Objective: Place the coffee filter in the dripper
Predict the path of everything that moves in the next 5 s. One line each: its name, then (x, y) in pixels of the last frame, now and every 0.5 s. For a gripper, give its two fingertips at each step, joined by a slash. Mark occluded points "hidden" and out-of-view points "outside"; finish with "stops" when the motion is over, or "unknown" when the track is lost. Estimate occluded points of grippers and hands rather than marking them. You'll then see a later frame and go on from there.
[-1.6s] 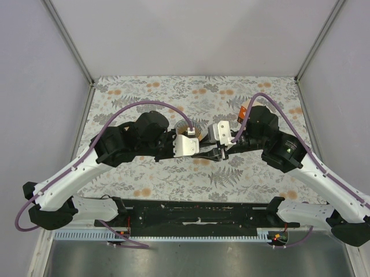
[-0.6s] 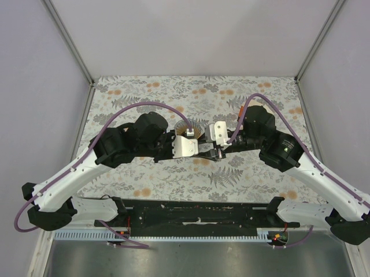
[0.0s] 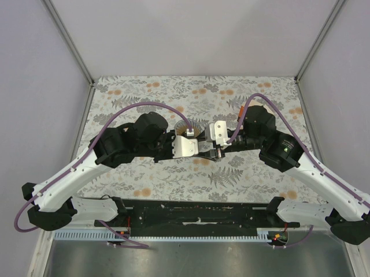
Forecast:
white paper coffee filter: hidden hidden hidden hidden (195, 151) hidden hidden (195, 145) (192, 155) stops
robot's left gripper: (177, 150)/(177, 150) (177, 149)/(177, 149) (176, 148)/(176, 148) (176, 148)/(176, 148) (175, 146)/(175, 146) (176, 145)/(176, 145) (182, 144)/(182, 144) (187, 148)/(187, 155) (188, 142)/(189, 151) (190, 149)/(190, 152) (190, 152)/(190, 152)
robot's right gripper: (189, 155)/(188, 142) (189, 152)/(188, 143) (189, 153)/(188, 147) (189, 156)/(188, 149) (187, 157)/(186, 149) (202, 152)/(203, 128) (195, 151)/(194, 133) (197, 148)/(197, 148) (196, 159)/(196, 159) stops

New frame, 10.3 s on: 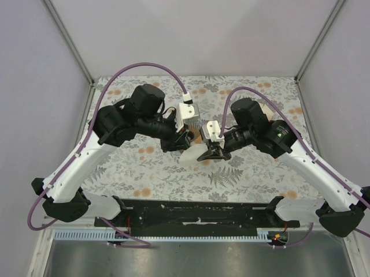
white paper coffee filter: (193, 155) (193, 157) (193, 156) hidden hidden hidden (171, 108) (171, 107) (172, 108) (172, 110) hidden
robot's left gripper: (190, 145)/(191, 148) (193, 151)/(193, 155) (192, 154)/(192, 154) (181, 128)/(181, 128) (168, 108)/(168, 108) (169, 105)/(169, 105) (168, 105)/(168, 105) (169, 107)/(169, 107) (159, 100)/(159, 100) (166, 106)/(166, 106) (155, 95)/(161, 99)
robot's right gripper: (197, 159)/(197, 159) (197, 160)/(197, 160) (197, 159)/(197, 159) (192, 136)/(197, 117) (166, 122)/(175, 109) (167, 110)/(169, 108) (171, 103)/(174, 101) (169, 102)/(169, 102) (179, 97)/(179, 97) (167, 100)/(172, 97) (169, 97)/(169, 97)

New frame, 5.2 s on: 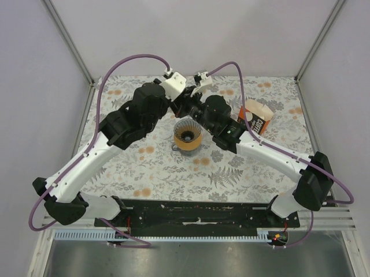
white paper coffee filter: hidden hidden (171, 109) (171, 107) (172, 106) (171, 104) hidden hidden (176, 107) (182, 113) (187, 119)
robot's left gripper: (154, 93)/(161, 98) (159, 90)/(159, 90) (160, 92)/(160, 92) (161, 89)/(161, 89) (161, 87)/(161, 87) (162, 83)/(162, 83) (161, 83)/(161, 83) (162, 83)/(162, 83) (165, 89)/(165, 89) (174, 99)/(174, 99) (176, 110)/(179, 113)
robot's right gripper: (166, 97)/(166, 97) (169, 98)/(169, 98) (170, 97)/(174, 96) (168, 97)/(168, 97) (169, 94)/(172, 93) (161, 95)/(162, 95) (168, 92)/(168, 92) (172, 91)/(172, 91) (174, 95)/(180, 93) (184, 102)/(186, 101) (192, 115)/(192, 115)

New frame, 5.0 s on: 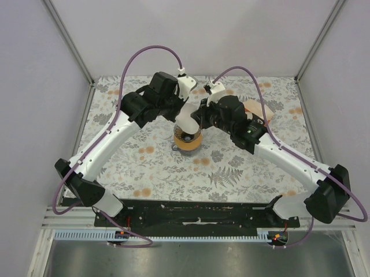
white paper coffee filter: (187, 119) (187, 122) (186, 124) stops
robot's left gripper: (176, 110)/(179, 112) (170, 110)/(178, 115) (167, 118)/(175, 122) (167, 117)/(175, 121) (165, 119)/(173, 121) (168, 128)/(174, 127) (169, 126)/(175, 126) (172, 128)/(177, 128) (171, 128)/(177, 127) (174, 126)/(175, 126) (175, 126)/(175, 126)
robot's right gripper: (192, 115)/(192, 115) (192, 123)/(192, 123) (192, 125)/(192, 125) (189, 123)/(195, 119) (185, 119)/(185, 119) (183, 133)/(183, 133) (185, 138)/(185, 138) (185, 137)/(185, 137) (184, 135)/(184, 135) stops

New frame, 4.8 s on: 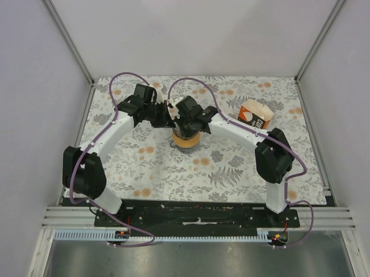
robot's left gripper: (175, 126)/(175, 126) (175, 127)/(175, 127) (175, 127)/(175, 127) (173, 125)/(177, 124) (170, 120)/(176, 120) (156, 113)/(164, 112) (150, 114)/(158, 113) (148, 119)/(156, 119) (134, 135)/(143, 135) (125, 135)/(134, 134) (122, 133)/(131, 132)
robot's right gripper: (184, 135)/(184, 135) (184, 127)/(184, 127) (193, 118)/(193, 118) (197, 119)/(197, 119) (197, 122)/(198, 122) (186, 167)/(184, 156) (187, 169)/(181, 161) (189, 166)/(183, 158) (207, 178)/(199, 163) (222, 165)/(225, 146) (239, 146)/(256, 135)

